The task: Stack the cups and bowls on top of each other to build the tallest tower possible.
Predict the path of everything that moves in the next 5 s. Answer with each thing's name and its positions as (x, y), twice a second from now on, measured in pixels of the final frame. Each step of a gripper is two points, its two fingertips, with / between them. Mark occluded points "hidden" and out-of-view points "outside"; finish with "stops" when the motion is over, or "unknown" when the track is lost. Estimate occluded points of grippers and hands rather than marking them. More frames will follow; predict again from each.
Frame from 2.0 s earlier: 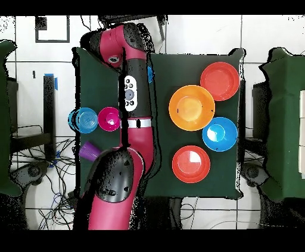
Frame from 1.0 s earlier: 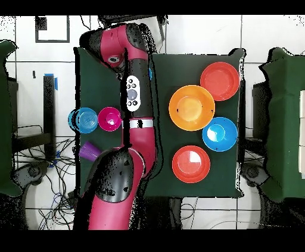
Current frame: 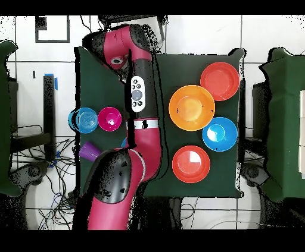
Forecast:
gripper: (139, 90)/(144, 82) (137, 90)/(142, 83) (133, 90)/(138, 82) (129, 87)/(134, 79) (127, 79)/(132, 71) (125, 70)/(130, 62) (120, 72)/(124, 63) (121, 84)/(126, 75) (120, 99)/(126, 91) (116, 117)/(122, 109) (116, 126)/(121, 118)

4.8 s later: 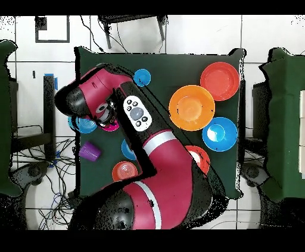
gripper: (116, 124)/(121, 116) (115, 129)/(120, 122) (116, 133)/(121, 126) (114, 134)/(119, 127) (111, 131)/(117, 124) (113, 122)/(120, 116) (113, 113)/(120, 106) (110, 102)/(117, 97) (109, 107)/(116, 102) (111, 107)/(118, 102) (110, 100)/(118, 95)

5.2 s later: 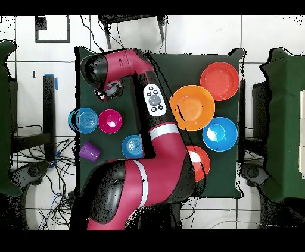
gripper: (109, 100)/(117, 95) (106, 101)/(114, 96) (106, 112)/(114, 106) (108, 116)/(115, 110) (106, 114)/(114, 108) (105, 110)/(112, 104) (105, 111)/(112, 105) (107, 114)/(114, 108) (110, 115)/(116, 109) (113, 111)/(113, 110) (113, 109)/(113, 109)

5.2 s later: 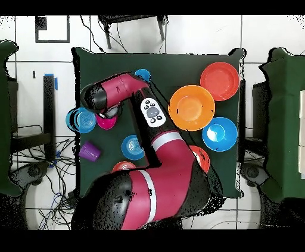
small magenta bowl: (106, 118) (110, 116) (111, 102) (104, 94) (97, 93) (92, 93) (92, 88) (83, 81) (70, 75) (69, 69) (74, 60)
gripper: (112, 110)/(112, 110) (117, 109)/(117, 109) (120, 93)/(120, 93) (113, 85)/(113, 85) (107, 91)/(107, 91) (103, 90)/(103, 90) (105, 87)/(105, 87) (93, 78)/(93, 78) (81, 73)/(81, 73) (79, 67)/(79, 67) (86, 55)/(86, 55)

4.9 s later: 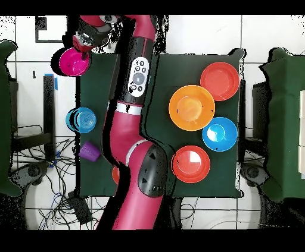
small magenta bowl: (74, 62) (75, 54) (74, 50) (74, 46) (78, 41) (87, 37) (93, 36) (96, 36) (98, 36) (101, 37) (105, 37)
gripper: (84, 58)/(84, 58) (84, 48)/(84, 48) (84, 42)/(84, 42) (83, 39)/(83, 39) (86, 33)/(86, 33) (95, 28)/(95, 28) (102, 28)/(102, 28) (103, 27)/(103, 27) (104, 28)/(104, 28) (107, 29)/(107, 29) (111, 28)/(111, 28)

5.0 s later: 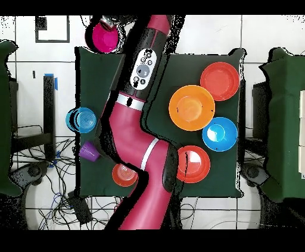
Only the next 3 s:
small magenta bowl: (105, 37) (107, 38) (109, 37) (114, 37) (121, 39) (126, 40) (128, 41)
gripper: (111, 28)/(111, 28) (112, 28)/(112, 28) (114, 27)/(114, 27) (119, 28)/(119, 28) (127, 29)/(127, 29) (131, 31)/(131, 31) (134, 32)/(134, 32)

